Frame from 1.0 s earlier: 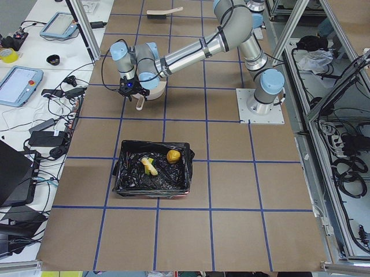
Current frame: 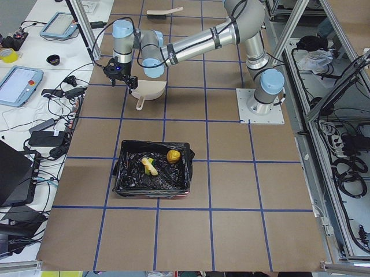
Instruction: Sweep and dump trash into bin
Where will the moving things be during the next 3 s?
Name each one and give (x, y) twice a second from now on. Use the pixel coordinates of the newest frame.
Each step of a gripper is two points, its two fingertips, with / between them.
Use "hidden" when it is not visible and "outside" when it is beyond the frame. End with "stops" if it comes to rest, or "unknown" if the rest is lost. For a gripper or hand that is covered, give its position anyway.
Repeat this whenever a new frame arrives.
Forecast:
robot's left gripper: (130, 94)/(114, 87) (128, 85)/(117, 75) (130, 75)/(124, 63) (141, 60)/(140, 50) (152, 51)/(153, 39) (158, 46)/(160, 35) (160, 48)/(163, 36)

